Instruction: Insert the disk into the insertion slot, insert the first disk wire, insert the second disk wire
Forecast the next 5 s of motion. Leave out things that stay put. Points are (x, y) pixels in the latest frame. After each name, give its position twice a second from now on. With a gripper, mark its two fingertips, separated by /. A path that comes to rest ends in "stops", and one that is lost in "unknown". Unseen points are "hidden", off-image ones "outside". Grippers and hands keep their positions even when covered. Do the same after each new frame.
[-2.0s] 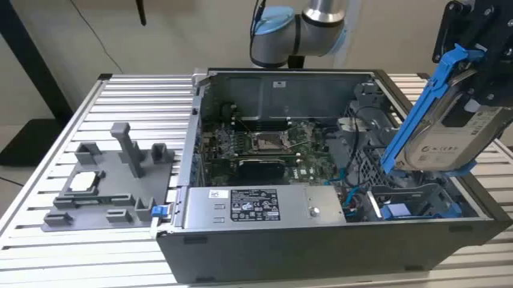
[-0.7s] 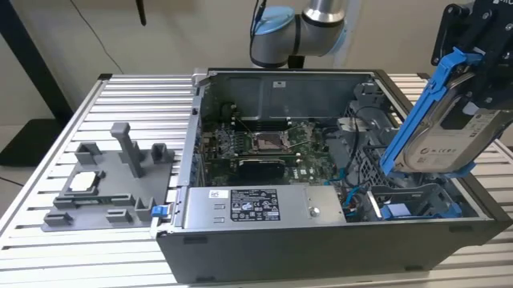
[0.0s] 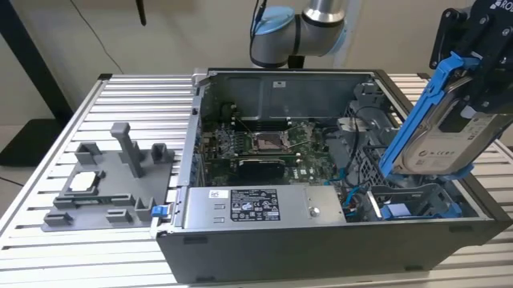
hard disk in blue caddy: (448, 126) (447, 128) (446, 130) (446, 131) (445, 133) (444, 136) (442, 141) (440, 146) (437, 152) (435, 157) (433, 161)
gripper: (439, 123)/(439, 123) (438, 125)/(438, 125) (437, 127)/(437, 127) (436, 129)/(436, 129) (435, 130)/(435, 130) (434, 134)/(434, 134) (433, 138)/(433, 138) (433, 143)/(433, 143) (430, 148)/(430, 148) (428, 153)/(428, 153) (426, 158)/(426, 158)

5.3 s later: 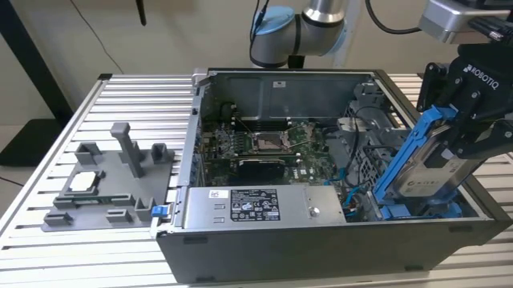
hard disk in blue caddy: (432, 163) (431, 164) (429, 166) (427, 170) (425, 172) (416, 186) (407, 201) (403, 207) stops
gripper: (425, 160)/(425, 160) (424, 160)/(424, 160) (421, 161)/(421, 161) (419, 165)/(419, 165) (416, 169)/(416, 169) (405, 141)/(439, 190) (406, 139)/(441, 188) (409, 131)/(446, 180) (404, 125)/(438, 171) (399, 126)/(431, 171) (394, 125)/(424, 169)

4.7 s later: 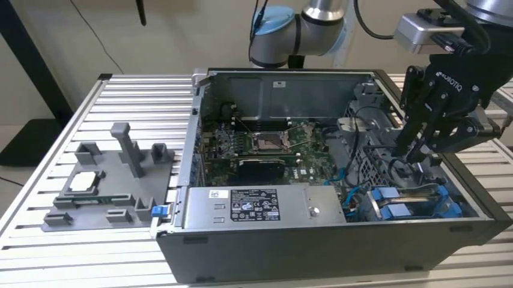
gripper: (397, 126)/(428, 170) (392, 126)/(422, 170) (390, 126)/(418, 170) (398, 152)/(398, 152) (398, 152)/(398, 152) (398, 152)/(398, 152) (399, 153)/(399, 153) (402, 154)/(402, 154) (405, 156)/(405, 156) (409, 157)/(409, 157) (413, 159)/(413, 159)

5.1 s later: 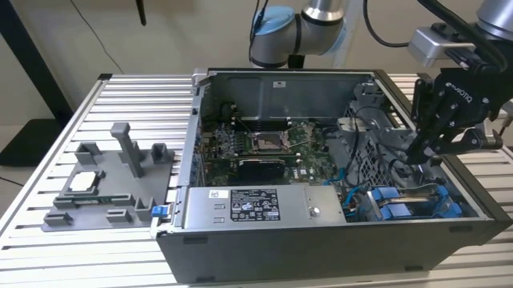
gripper: (414, 159)/(414, 159) (419, 161)/(419, 161) (423, 163)/(423, 163) (425, 166)/(425, 166) (425, 167)/(425, 167) (426, 169)/(426, 169) (426, 170)/(426, 170) (426, 172)/(426, 172) (426, 173)/(426, 173) stops

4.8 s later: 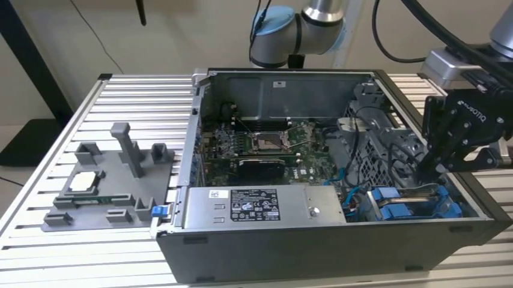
gripper: (425, 176)/(425, 176) (425, 177)/(425, 177) (425, 179)/(425, 179) (425, 180)/(425, 180) (425, 180)/(425, 180) (424, 181)/(424, 181) (424, 182)/(424, 182) stops

